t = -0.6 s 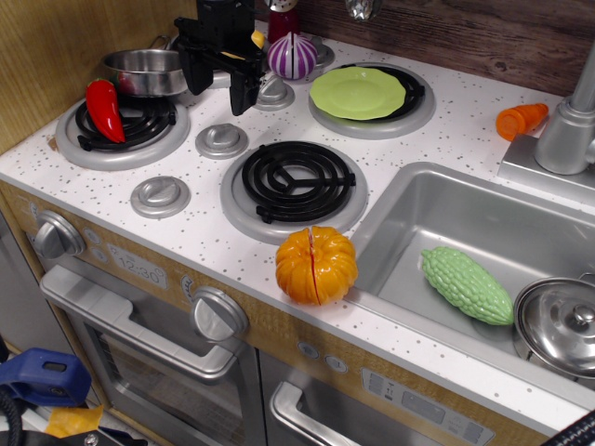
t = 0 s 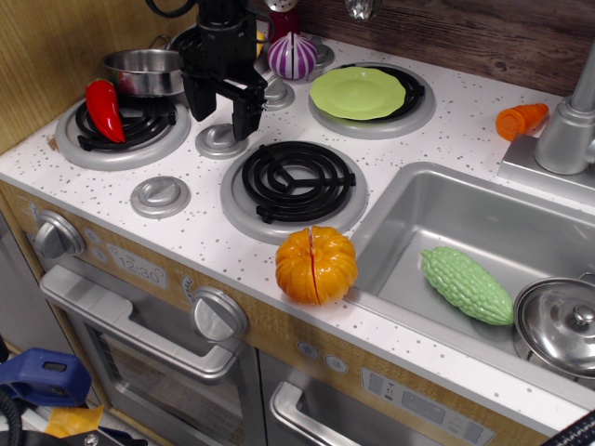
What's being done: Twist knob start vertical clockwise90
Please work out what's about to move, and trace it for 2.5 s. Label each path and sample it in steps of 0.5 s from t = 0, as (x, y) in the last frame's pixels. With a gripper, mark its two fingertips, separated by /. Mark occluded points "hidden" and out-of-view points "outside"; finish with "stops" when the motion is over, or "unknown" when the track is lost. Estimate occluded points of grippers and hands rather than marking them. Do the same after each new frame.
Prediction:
black robot gripper: (201, 120)/(241, 139) (203, 131)/(235, 147) (209, 135)/(224, 143) (212, 136)/(221, 143) (220, 136)/(220, 144) (225, 137)/(214, 143)

